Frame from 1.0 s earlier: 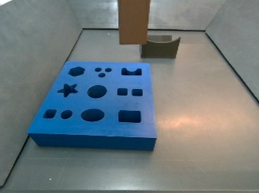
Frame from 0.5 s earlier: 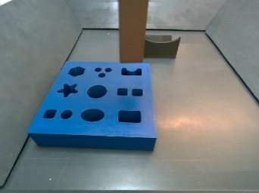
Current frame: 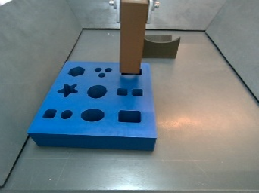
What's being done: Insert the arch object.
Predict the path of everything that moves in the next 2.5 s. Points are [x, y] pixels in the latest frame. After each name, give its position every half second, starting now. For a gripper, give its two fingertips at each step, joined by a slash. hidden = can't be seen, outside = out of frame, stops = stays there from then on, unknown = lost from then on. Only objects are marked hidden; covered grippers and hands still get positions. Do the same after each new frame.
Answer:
brown arch peg: [132, 37] [132, 40] [135, 46] [134, 53] [134, 55] [132, 58]
gripper: [142, 20]/[124, 20] [142, 25]/[124, 24] [145, 30]/[128, 29] [144, 40]/[127, 39] [143, 42]/[127, 41] [141, 44]/[125, 44]

